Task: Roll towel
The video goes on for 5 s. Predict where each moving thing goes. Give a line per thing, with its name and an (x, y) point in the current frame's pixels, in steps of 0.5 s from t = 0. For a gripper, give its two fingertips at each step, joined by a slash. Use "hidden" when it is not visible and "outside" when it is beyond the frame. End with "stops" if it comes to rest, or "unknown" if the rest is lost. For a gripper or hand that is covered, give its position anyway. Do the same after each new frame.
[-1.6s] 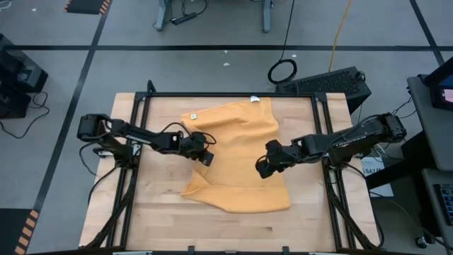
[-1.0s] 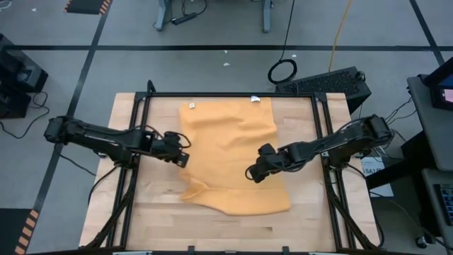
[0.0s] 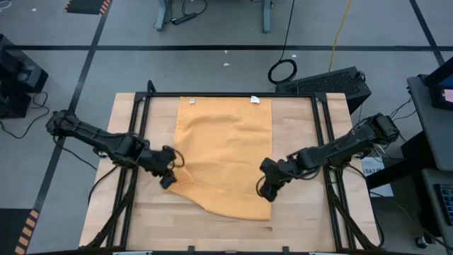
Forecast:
orange towel: (224, 156) (224, 156) (224, 156) (224, 156) (224, 156) (224, 156) (224, 159) (226, 163) (227, 168) (232, 179) (232, 181)
robot's left gripper: (172, 175)/(176, 182) (170, 187)/(173, 201) (170, 191)/(170, 204) (170, 182)/(169, 194) (171, 190)/(171, 191) (170, 196)/(170, 196) (172, 195)/(172, 195) (169, 213)/(169, 214) (169, 227)/(169, 228) (175, 238)/(175, 239) (181, 217)/(181, 218)
robot's right gripper: (263, 189)/(265, 187) (267, 198)/(269, 195) (267, 204)/(269, 200) (267, 203)/(269, 199) (267, 203)/(269, 199) (266, 206)/(272, 204) (268, 204)/(269, 204) (271, 220)/(271, 220) (283, 230)/(283, 230) (298, 244)/(298, 244) (288, 223)/(288, 223)

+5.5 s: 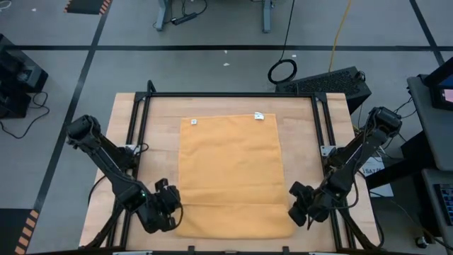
orange towel: (233, 178) (233, 178) (233, 178) (233, 178) (233, 178) (232, 176) (234, 171) (236, 167) (237, 165) (237, 163) (235, 159)
robot's left gripper: (181, 206)/(181, 206) (187, 213)/(187, 213) (187, 213)/(187, 213) (187, 213)/(187, 213) (186, 216)/(186, 217) (187, 217)/(187, 217) (194, 200)/(195, 200) (196, 220)/(196, 220) (204, 198)/(204, 198) (182, 159)/(182, 159) (188, 157)/(188, 157)
robot's right gripper: (289, 213)/(289, 213) (290, 215)/(293, 212) (287, 212)/(293, 210) (283, 215)/(286, 215) (285, 217)/(285, 217) (283, 213)/(283, 213) (285, 194)/(285, 194) (307, 204)/(307, 204) (301, 198)/(301, 198) (285, 169)/(285, 169) (280, 155)/(280, 155)

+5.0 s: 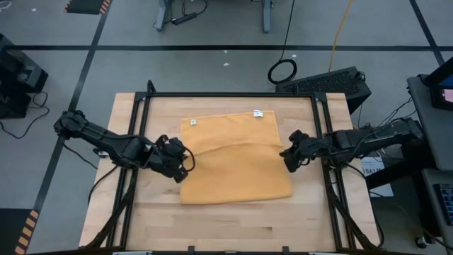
orange towel: (235, 159) (237, 160) (237, 160) (237, 160) (237, 160) (237, 160) (237, 159) (234, 153) (236, 152) (239, 158) (241, 174)
robot's left gripper: (188, 157)/(188, 157) (190, 176)/(191, 176) (191, 174)/(191, 175) (191, 174)/(191, 174) (191, 173)/(191, 174) (191, 173)/(191, 174) (193, 156)/(193, 156) (186, 143)/(186, 143) (193, 168)/(193, 168) (199, 207)/(199, 207) (192, 223)/(192, 223)
robot's right gripper: (280, 155)/(280, 155) (291, 172)/(291, 172) (290, 176)/(293, 171) (288, 173)/(291, 166) (285, 175)/(288, 170) (287, 171)/(287, 170) (288, 149)/(289, 149) (282, 141)/(282, 140) (293, 148)/(293, 148) (310, 184)/(310, 184) (317, 217)/(317, 217)

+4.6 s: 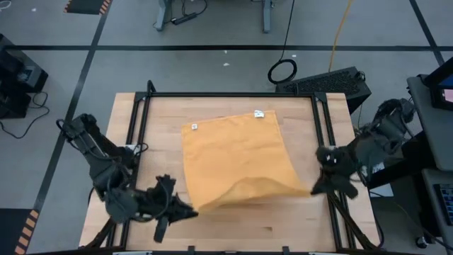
orange towel: (239, 159) (241, 178) (243, 178) (241, 175) (236, 178) (239, 176) stops
robot's left gripper: (198, 215)/(198, 215) (193, 214)/(193, 215) (186, 167)/(187, 167) (187, 169)/(187, 169) (173, 165)/(173, 165) (182, 164)/(182, 164) (185, 168)/(185, 168) (185, 159)/(185, 160) (189, 157)/(189, 157) (191, 150)/(191, 150) (191, 145)/(191, 146)
robot's right gripper: (312, 195)/(312, 195) (315, 212)/(315, 212) (304, 155)/(304, 155) (294, 158)/(294, 158) (297, 147)/(297, 147) (295, 150)/(295, 150) (301, 152)/(301, 152) (295, 145)/(295, 145) (290, 140)/(290, 140) (289, 138)/(289, 138) (288, 133)/(289, 133)

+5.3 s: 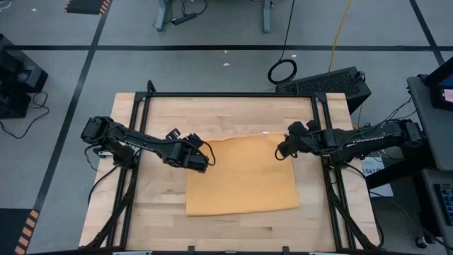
orange towel: (241, 175) (241, 175) (241, 175) (241, 175) (241, 175) (238, 170) (232, 162) (231, 160) (231, 160) (231, 159) (232, 157)
robot's left gripper: (190, 142)/(192, 144) (176, 123)/(181, 128) (180, 112)/(184, 115) (204, 163)/(207, 166) (203, 186)/(205, 190) (193, 177)/(194, 181) (191, 142)/(191, 147) (189, 156)/(191, 160) (191, 181)/(194, 184) (189, 172)/(191, 176) (189, 149)/(191, 153)
robot's right gripper: (284, 135)/(289, 131) (281, 128)/(287, 122) (281, 112)/(288, 107) (280, 144)/(283, 140) (272, 158)/(272, 158) (275, 167)/(275, 167) (262, 176)/(262, 176) (256, 159)/(256, 159) (268, 151)/(268, 151) (271, 164)/(271, 164) (261, 183)/(261, 183)

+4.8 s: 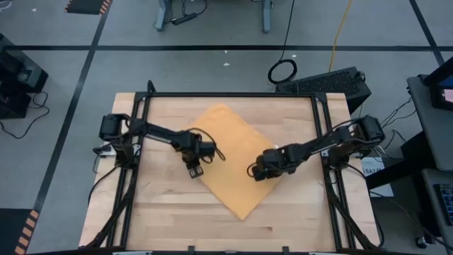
robot's left gripper: (190, 158)/(192, 162) (189, 136)/(191, 140) (194, 130)/(197, 134) (195, 139)/(199, 142) (198, 140)/(201, 143) (194, 144)/(197, 147) (198, 144)/(201, 147) (195, 135)/(198, 138) (204, 137)/(208, 140) (215, 149)/(219, 151) (217, 152)/(221, 154)
robot's right gripper: (266, 177)/(266, 177) (260, 178)/(260, 178) (264, 151)/(264, 151) (268, 140)/(268, 140) (260, 144)/(260, 144) (262, 150)/(262, 150) (261, 159)/(261, 159) (258, 160)/(258, 160) (263, 132)/(263, 132) (269, 120)/(270, 120) (264, 114)/(265, 114)

